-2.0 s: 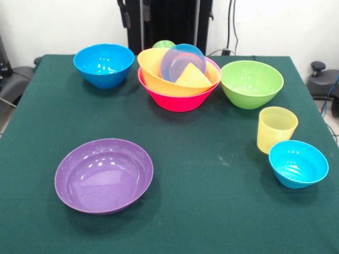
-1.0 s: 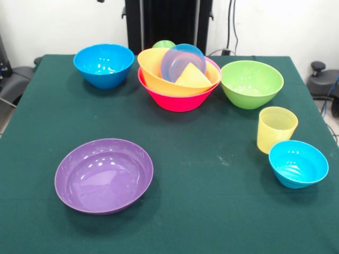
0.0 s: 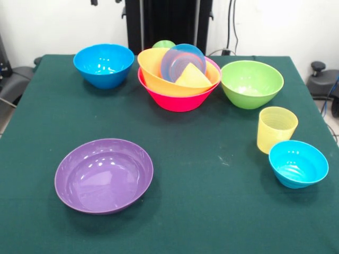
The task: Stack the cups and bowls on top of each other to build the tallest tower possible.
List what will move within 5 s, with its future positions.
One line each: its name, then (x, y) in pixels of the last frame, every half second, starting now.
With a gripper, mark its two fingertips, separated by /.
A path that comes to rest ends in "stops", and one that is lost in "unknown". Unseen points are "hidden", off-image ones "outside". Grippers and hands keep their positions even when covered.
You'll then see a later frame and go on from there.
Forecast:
gripper: (117, 1)/(100, 4) (122, 11)/(106, 13) (126, 17)/(110, 20) (130, 26)/(115, 29) (128, 33)/(113, 36) (126, 37)/(111, 39) (127, 39)/(112, 42) (127, 44)/(112, 46) (129, 47)/(115, 49) (131, 46)/(118, 49) (133, 52)/(119, 55)

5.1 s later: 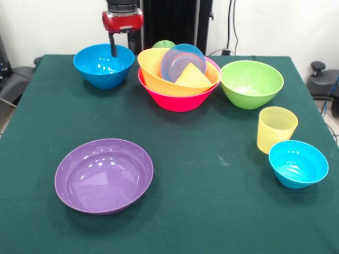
large blue bowl: (104, 66) (105, 65) (104, 59) (101, 43) (95, 16) (88, 4) (88, 2) (96, 2) (109, 4) (124, 5) (139, 4)
gripper: (133, 54)/(120, 56) (131, 57)/(127, 58) (128, 54)/(128, 54) (128, 32)/(128, 32) (122, 2)/(122, 2) outside outside outside outside outside outside

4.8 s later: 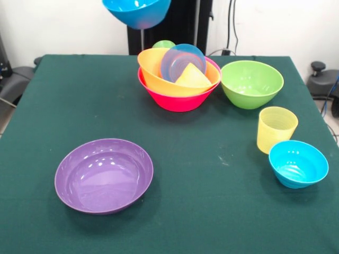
large blue bowl: (137, 5) (142, 3) (144, 2) (142, 3) (145, 8) (152, 11) (156, 13) (156, 16) (156, 17) (161, 18) (165, 24)
gripper: outside outside outside outside outside outside (184, 0)/(184, 0) (184, 4)/(184, 4) (183, 7)/(183, 7) (190, 7)/(190, 7) (192, 8)/(192, 8)

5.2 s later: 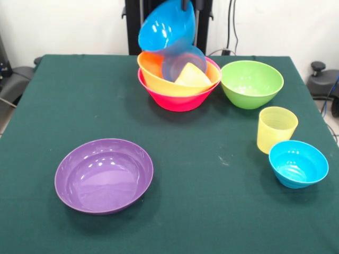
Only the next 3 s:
large blue bowl: (167, 28) (165, 43) stops
gripper: (194, 9)/(192, 9) (200, 9)/(186, 10) (197, 7)/(183, 8) outside outside outside outside

